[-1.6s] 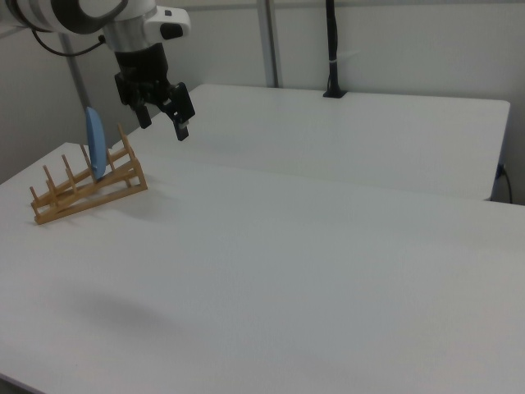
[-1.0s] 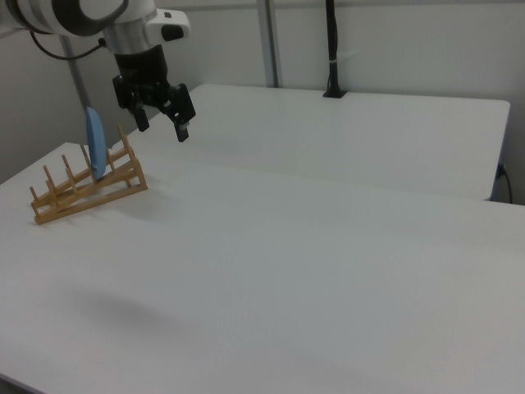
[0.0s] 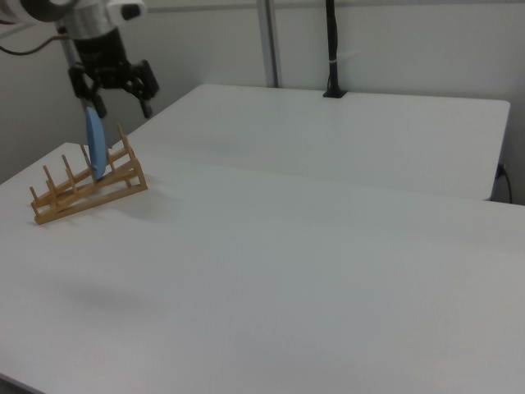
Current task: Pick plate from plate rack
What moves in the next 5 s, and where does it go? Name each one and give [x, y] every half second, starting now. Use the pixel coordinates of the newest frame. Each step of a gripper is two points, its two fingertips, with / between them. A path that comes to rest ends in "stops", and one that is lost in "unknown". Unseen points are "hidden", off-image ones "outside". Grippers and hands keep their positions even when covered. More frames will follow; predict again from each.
blue plate: [97, 143] [97, 143] [97, 143] [97, 143] [97, 143] [97, 143] [97, 143] [97, 143] [96, 140] [93, 131] [98, 120]
gripper: [149, 117]/[108, 117] [106, 73]/[68, 76] [95, 95]/[71, 101] [96, 117]/[76, 123] [103, 129]/[86, 133] [103, 133]/[87, 138] [104, 139]/[96, 141] [101, 139]/[100, 139] [102, 137]/[100, 138] [100, 128]/[98, 129] [95, 113]/[94, 113]

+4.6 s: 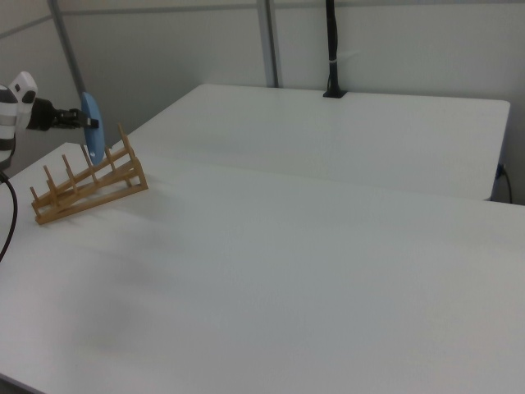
blue plate: [93, 128] [100, 117] [107, 106] [115, 95] [130, 146] [145, 198] [166, 245] [182, 275] [184, 286] [185, 292] [185, 292]
gripper: [99, 125]/[97, 125] [93, 108]/[92, 108] [99, 86]/[98, 86] [124, 91]/[123, 91] [146, 125]/[144, 125] [182, 180]/[180, 180] [211, 234]/[208, 233] [226, 275]/[223, 275] [234, 293]/[227, 292] [259, 269]/[223, 265] [239, 203]/[206, 193]

